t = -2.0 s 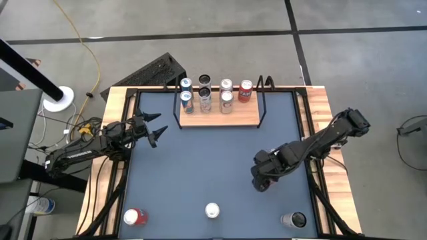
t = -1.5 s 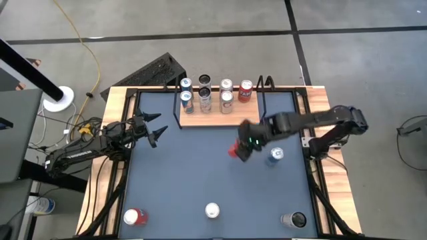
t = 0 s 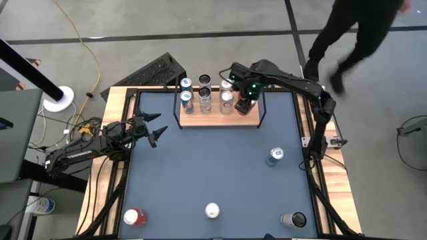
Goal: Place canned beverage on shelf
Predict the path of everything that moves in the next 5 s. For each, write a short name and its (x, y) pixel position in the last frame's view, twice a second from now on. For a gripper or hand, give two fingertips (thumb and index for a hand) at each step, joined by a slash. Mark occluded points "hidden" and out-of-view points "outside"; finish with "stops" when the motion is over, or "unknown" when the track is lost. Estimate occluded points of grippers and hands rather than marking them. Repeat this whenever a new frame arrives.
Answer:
passerby's hand: (401, 10)/(404, 13) (409, 29)/(412, 35) outside outside outside outside outside outside outside outside outside
robot's right gripper: (244, 108)/(250, 100) (243, 112)/(249, 103) (243, 112)/(249, 103) (243, 112)/(251, 101) (242, 116)/(249, 103) (245, 120)/(246, 119) (244, 116)/(244, 116) (244, 109)/(244, 109) (244, 106)/(244, 106) (241, 113)/(241, 113) (254, 163)/(254, 163)

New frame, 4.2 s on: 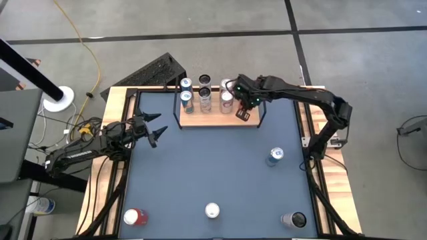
robot's right gripper: (242, 105)/(242, 105) (242, 132)/(242, 132) (261, 176)/(261, 176) (271, 164)/(272, 163) (270, 154)/(277, 145) (268, 156)/(275, 144) (268, 160)/(272, 147) (286, 154)/(292, 142) (281, 159)/(286, 145) (277, 161)/(281, 147) (276, 156)/(280, 143)

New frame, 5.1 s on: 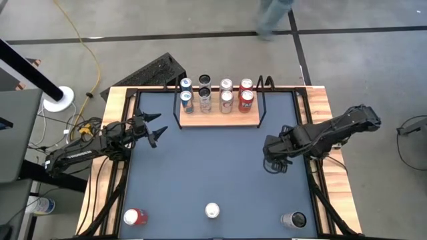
blue slim can: hidden hidden hidden hidden (244, 141) (218, 124) (211, 118) (212, 115) (212, 113) stops
robot's right gripper: (276, 158)/(280, 144) (275, 160)/(279, 147) (275, 162)/(278, 149) (276, 159)/(279, 151) (250, 140)/(253, 132) (217, 120)/(219, 112) (217, 116)/(218, 108) (219, 114)/(220, 106) (219, 116)/(220, 104) (220, 111)/(222, 99) (225, 118)/(230, 107)

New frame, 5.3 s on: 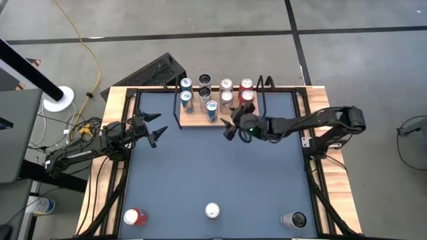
blue slim can: (211, 111) (211, 111) (211, 111) (207, 113) (204, 113) (202, 114) (200, 113) (197, 112) stops
passerby's hand: outside (374, 183)/(370, 189) (378, 97)/(376, 105) (354, 44)/(356, 52) (344, 5)/(348, 10) outside outside outside outside outside outside
robot's right gripper: (221, 118)/(229, 109) (222, 114)/(222, 114) (221, 109)/(221, 109) (214, 110)/(214, 110) (213, 113)/(213, 113) (211, 113)/(211, 113) (206, 113)/(206, 113) (202, 111)/(202, 111) stops

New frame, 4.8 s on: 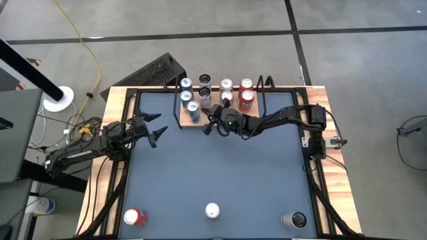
robot's right gripper: (202, 109)/(202, 109) (201, 107)/(201, 107) (198, 105)/(198, 105) (198, 110)/(198, 110) (196, 110)/(196, 110) (192, 108)/(192, 108) (193, 110)/(193, 110) (197, 124)/(197, 124) (243, 179)/(243, 179) (291, 220)/(291, 220) (304, 223)/(311, 219)

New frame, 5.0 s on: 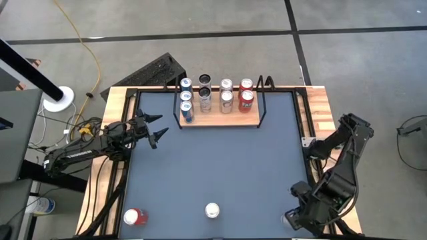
silver can with black top: (294, 220) hidden hidden hidden hidden (226, 152) (213, 120) (213, 122) (218, 132) (222, 139) (223, 139)
robot's right gripper: (304, 223)/(311, 219) (296, 227)/(313, 218) (290, 230)/(307, 220) (293, 225)/(304, 217) (277, 206)/(286, 198) (228, 150)/(233, 140) (221, 115)/(223, 105) (227, 122)/(226, 112) (227, 132)/(225, 123) (231, 137)/(230, 127) (230, 138)/(229, 127)

